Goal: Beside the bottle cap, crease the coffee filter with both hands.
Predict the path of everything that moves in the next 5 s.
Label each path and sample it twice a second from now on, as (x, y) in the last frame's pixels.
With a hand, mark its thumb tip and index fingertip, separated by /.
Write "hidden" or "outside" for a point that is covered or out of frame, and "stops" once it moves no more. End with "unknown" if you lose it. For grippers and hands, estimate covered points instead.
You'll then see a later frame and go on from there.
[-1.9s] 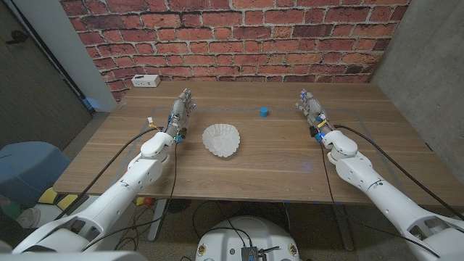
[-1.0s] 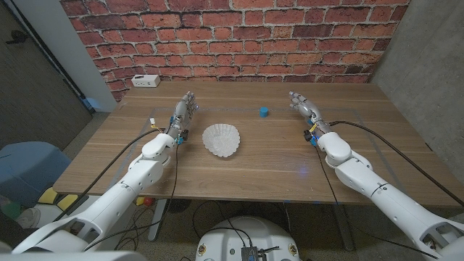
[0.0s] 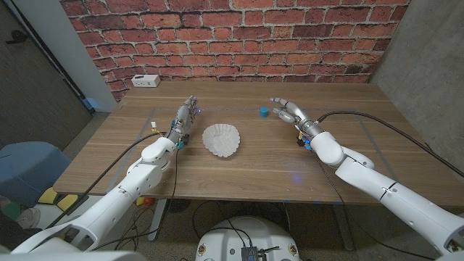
white paper coffee filter: (221, 140) (221, 140) (221, 140) (221, 140) (221, 140) (221, 140) (221, 140) (223, 138) (226, 135) (227, 134) (231, 136)
left robot hand: (192, 96)/(196, 99) (194, 98)/(196, 101) (193, 100)/(196, 103) (193, 103)/(196, 105) (192, 107)/(195, 108) (192, 110)/(196, 111) (193, 112)/(197, 113) (195, 112)/(199, 113) (200, 111)/(203, 112) (213, 113)/(215, 115) (226, 114)/(227, 118)
right robot hand: (273, 109)/(270, 99) (265, 116)/(261, 104) (258, 121)/(252, 111) (251, 126)/(246, 118) (245, 134)/(239, 126) (240, 141)/(233, 134) (237, 148)/(228, 141) (237, 151)/(230, 145) (237, 150)/(231, 144) stops

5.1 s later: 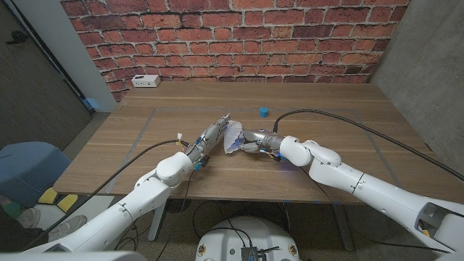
white paper coffee filter: (231, 136) (236, 136) (238, 135) (243, 135) (244, 137) (251, 144) (243, 142) (243, 141) stops
left robot hand: (229, 114)/(229, 118) (234, 115)/(233, 119) (236, 116)/(235, 120) (239, 115)/(239, 121) (242, 115)/(243, 123) (247, 106)/(249, 123) (252, 108)/(250, 121) (241, 103)/(235, 103) (229, 109)/(224, 112) (217, 115)/(214, 122) (212, 123)/(210, 129)
right robot hand: (239, 146)/(234, 142) (242, 146)/(236, 141) (244, 146)/(239, 140) (252, 143)/(246, 135) (253, 143)/(246, 135) (254, 145)/(249, 139) (254, 145)/(248, 138) stops

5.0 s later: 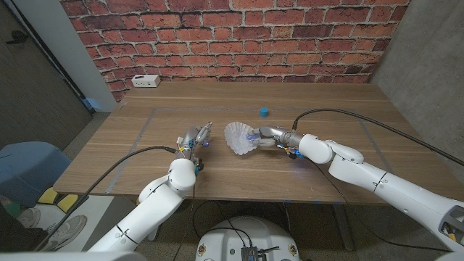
white paper coffee filter: (241, 138) (242, 138) (248, 140) (251, 141) (253, 142) (256, 141) (258, 142) (257, 141) (255, 142) (262, 147) (265, 151)
left robot hand: (212, 123)/(210, 129) (227, 121)/(228, 128) (236, 118)/(238, 129) (243, 119)/(244, 130) (251, 120)/(251, 132) (256, 121)/(252, 132) (260, 121)/(254, 133) (262, 121)/(255, 134) (262, 115)/(257, 131) (267, 112)/(263, 131) (268, 117)/(265, 136)
right robot hand: (253, 142)/(246, 136) (254, 142)/(247, 136) (255, 142)/(248, 136) (256, 142)/(250, 137) (257, 142)/(252, 137) (262, 144)/(257, 138) (268, 139)/(263, 131) (273, 138)/(270, 136) (274, 145)/(269, 143) stops

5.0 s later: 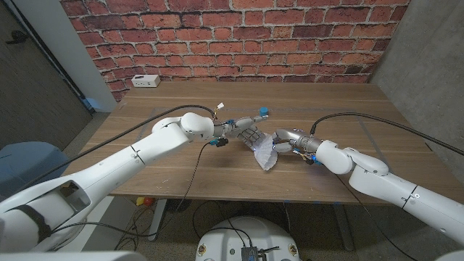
white paper coffee filter: (265, 151) (269, 149) (270, 151) (271, 152) (273, 149) (274, 147) stops
left robot hand: (268, 117)/(265, 136) (276, 126)/(265, 144) (281, 127)/(267, 143) (285, 128)/(269, 142) (284, 125)/(270, 140) (283, 122)/(270, 138) (283, 120)/(270, 137) (283, 120)/(270, 137) (279, 117)/(267, 135) (279, 112)/(266, 130) (280, 106)/(266, 126)
right robot hand: (273, 146)/(269, 144) (273, 147)/(269, 144) (280, 141)/(278, 136) (285, 136)/(285, 129) (287, 137)/(281, 131) (289, 138)/(277, 132) (288, 139)/(272, 134) (285, 147)/(270, 142) (284, 148)/(271, 147) stops

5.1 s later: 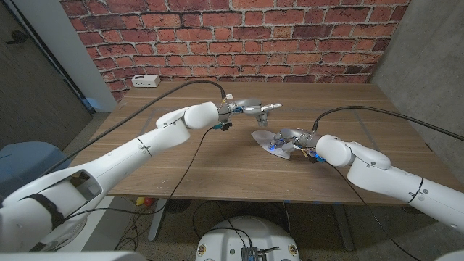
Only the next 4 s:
left robot hand: (281, 105)/(266, 125) (283, 111)/(268, 130) (285, 116)/(269, 135) (284, 120)/(266, 136) (282, 122)/(263, 136) (281, 124)/(262, 134) (279, 111)/(263, 119) (268, 86)/(256, 93) (251, 74)/(243, 78)
right robot hand: (282, 148)/(270, 147) (282, 148)/(270, 147) (283, 148)/(272, 147) (283, 149)/(272, 147) (283, 149)/(273, 147) (281, 149)/(275, 147) (276, 145)/(272, 143) (277, 132)/(271, 127) (282, 116)/(278, 107)

